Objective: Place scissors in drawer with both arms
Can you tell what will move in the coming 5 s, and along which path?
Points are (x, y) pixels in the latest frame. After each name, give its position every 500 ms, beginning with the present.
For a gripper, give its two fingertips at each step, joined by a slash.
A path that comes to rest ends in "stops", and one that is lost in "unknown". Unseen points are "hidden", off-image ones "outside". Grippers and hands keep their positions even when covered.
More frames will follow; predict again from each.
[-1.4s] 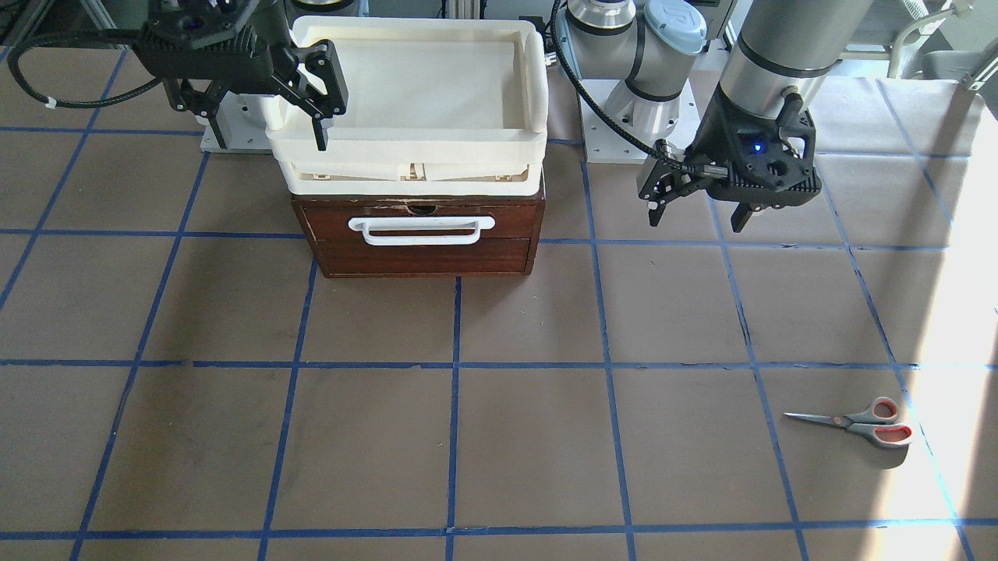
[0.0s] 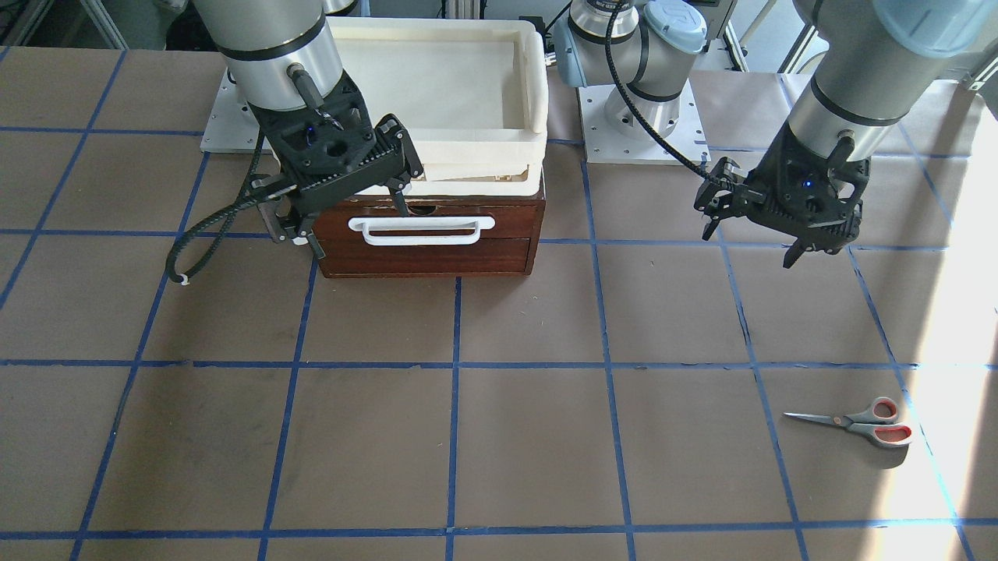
grey and orange scissors: (862, 422) (862, 422) (862, 422) (862, 422) (862, 422) (862, 422) (862, 422) (863, 422) (865, 417) (861, 409) (857, 400)
robot's left gripper: (779, 262)/(706, 237) (819, 308)/(760, 261) (856, 355)/(814, 300) (875, 404)/(846, 347) (870, 431)/(850, 376) (861, 445)/(844, 391) (856, 448)/(844, 396) (851, 445)/(842, 401) (850, 431)/(846, 410) stops
robot's right gripper: (400, 214)/(325, 250) (408, 206)/(379, 268) (433, 225)/(419, 286) (427, 231)/(427, 292) (424, 224)/(425, 282) (418, 237)/(422, 298) (414, 233)/(418, 294) (416, 233)/(420, 290) (418, 236)/(421, 286) (424, 231)/(426, 283) (424, 226)/(425, 277)

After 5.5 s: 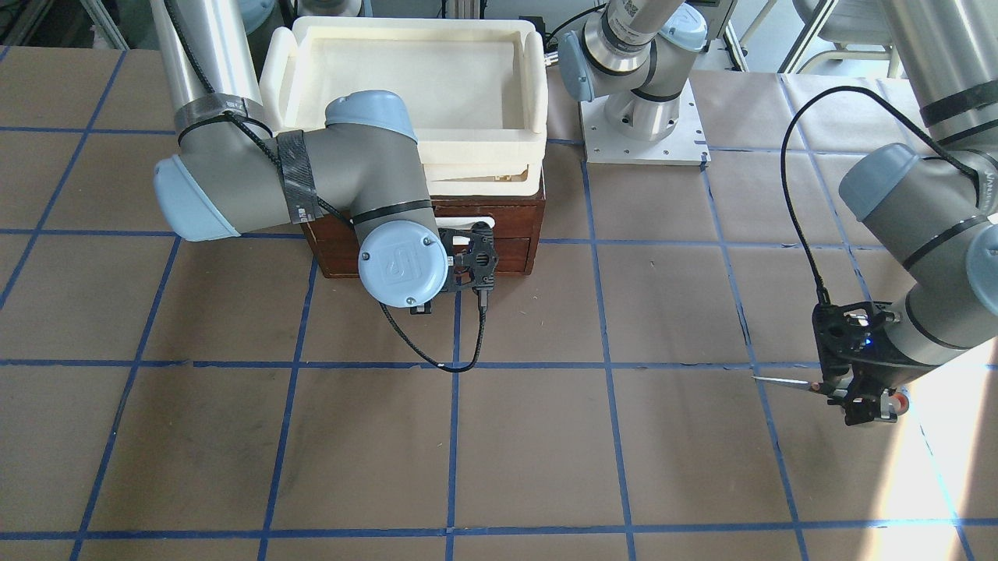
grey and orange scissors: (848, 390) (819, 373) (797, 367) (777, 363) (754, 350) (732, 337) (698, 324) (655, 309) (568, 279) (498, 257) (482, 257)
wooden drawer with white handle: (421, 203) (421, 210) (421, 225) (421, 241) (421, 256) (421, 271) stops
robot's left gripper: (830, 405)/(825, 381) (801, 388)/(795, 363) (777, 380)/(772, 355) (761, 378)/(757, 353) (745, 370)/(741, 345) (718, 353)/(715, 328) (689, 343)/(686, 318) (637, 326)/(636, 301) (544, 294)/(544, 270) (481, 270)/(481, 248) (461, 266)/(462, 244)
robot's right gripper: (422, 230)/(423, 276) (425, 246)/(425, 276) (426, 266)/(426, 298) (423, 296)/(423, 328) (424, 325)/(424, 357) (427, 344)/(427, 376) (427, 342)/(423, 384) (382, 315)/(350, 385) (315, 280)/(245, 327) (274, 259)/(190, 268) (279, 255)/(199, 250)

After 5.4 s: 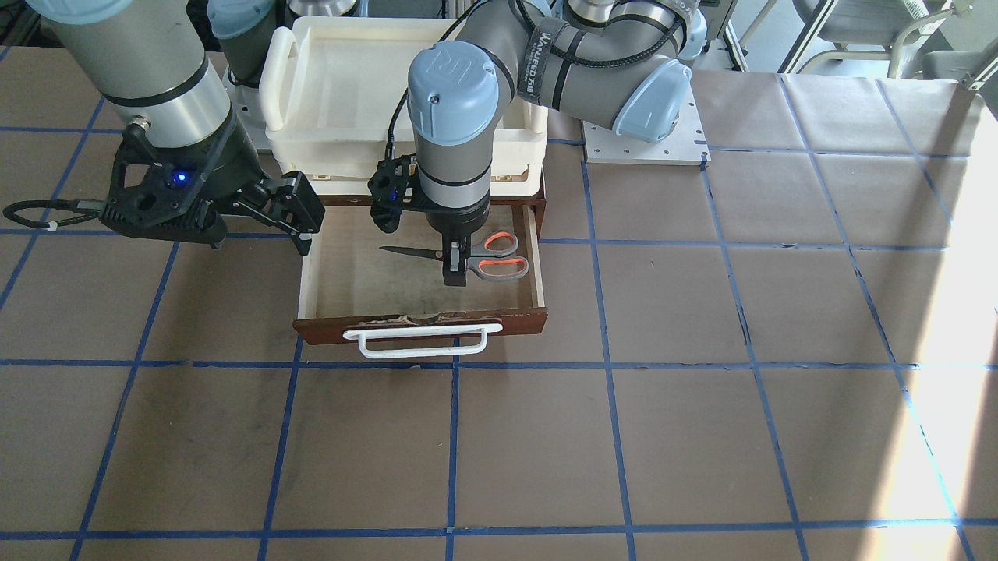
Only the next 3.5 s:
robot's left gripper: (458, 271)/(459, 249) (457, 271)/(458, 249) (453, 279)/(456, 237) (473, 274)/(460, 227) (547, 257)/(493, 222) (672, 247)/(594, 234) (742, 244)/(665, 241) (753, 244)/(678, 242)
robot's right gripper: (304, 250)/(224, 243) (311, 249)/(228, 248) (293, 249)/(205, 247) (249, 253)/(159, 248) (253, 228)/(165, 224) (256, 228)/(168, 224) (265, 230)/(178, 227) (292, 231)/(204, 233)

